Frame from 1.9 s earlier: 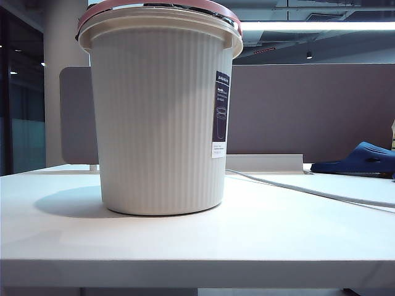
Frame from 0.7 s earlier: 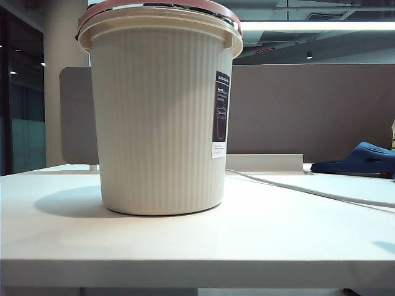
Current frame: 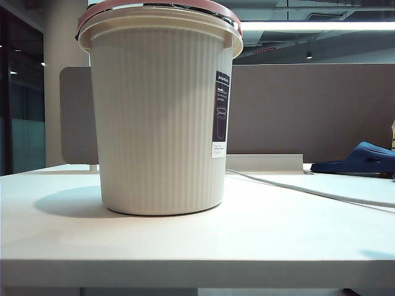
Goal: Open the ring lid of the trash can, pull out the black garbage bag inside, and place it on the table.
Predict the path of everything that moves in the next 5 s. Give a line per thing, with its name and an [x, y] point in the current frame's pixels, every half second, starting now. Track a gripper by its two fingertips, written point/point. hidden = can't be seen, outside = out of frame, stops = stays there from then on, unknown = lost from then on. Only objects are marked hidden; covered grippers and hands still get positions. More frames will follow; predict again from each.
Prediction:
robot's right gripper: outside outside outside outside outside outside outside outside/[241, 3] outside/[230, 6] outside outside/[250, 4]

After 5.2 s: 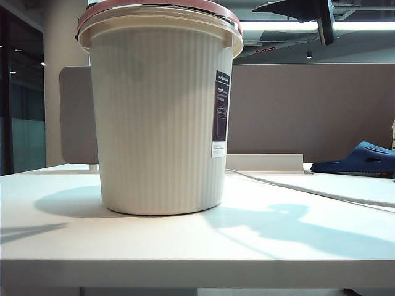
pink ring lid: [160, 27] [160, 27] [160, 27] [160, 27] [160, 26] [159, 23] [158, 15] [156, 8] [152, 4] [143, 2] [123, 4]
robot's right gripper: outside/[250, 5] outside/[246, 15] outside/[240, 23] outside/[235, 18] outside/[235, 19] outside/[229, 16] outside outside outside outside outside

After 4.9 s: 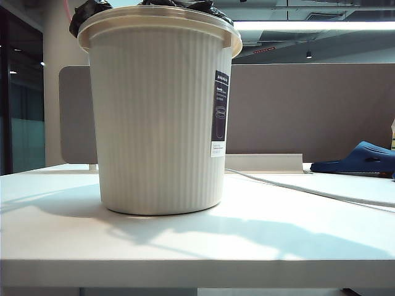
pink ring lid: [131, 2] [90, 15] [73, 20] stops
robot's left gripper: outside outside outside outside outside outside outside [132, 7]/[144, 2] [131, 9]/[149, 3] [144, 17]/[150, 14] outside

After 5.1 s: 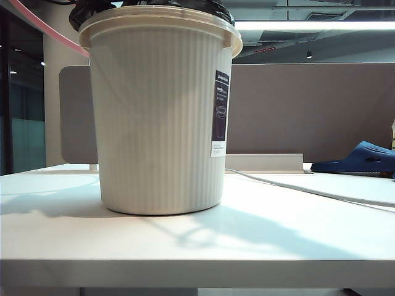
black garbage bag: [158, 96] [158, 92] [157, 87] [157, 81] [157, 72] [156, 59] [155, 45] [155, 28] [156, 13] [159, 6] [161, 2]

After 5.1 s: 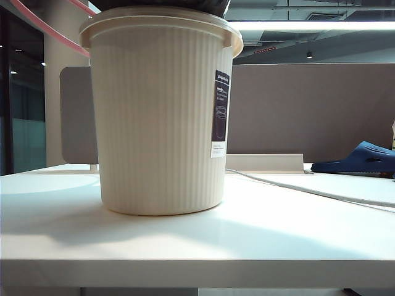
black garbage bag: [162, 1] [213, 1] [270, 0] [318, 0] [317, 10] [327, 51] [325, 84] [336, 104] [345, 107] [350, 109] [353, 113]
robot's right gripper: outside outside outside outside outside outside outside outside outside [310, 19]/[326, 20] [326, 22]/[344, 21]

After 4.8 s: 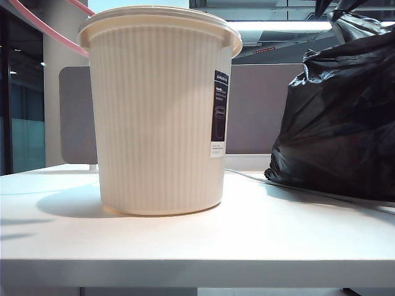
black garbage bag: [352, 111] [356, 116] [358, 120] stops
robot's left gripper: outside outside outside outside outside outside outside outside outside outside [48, 49]/[50, 47]
robot's right gripper: [314, 20]/[331, 21] outside outside outside outside outside outside outside outside outside outside

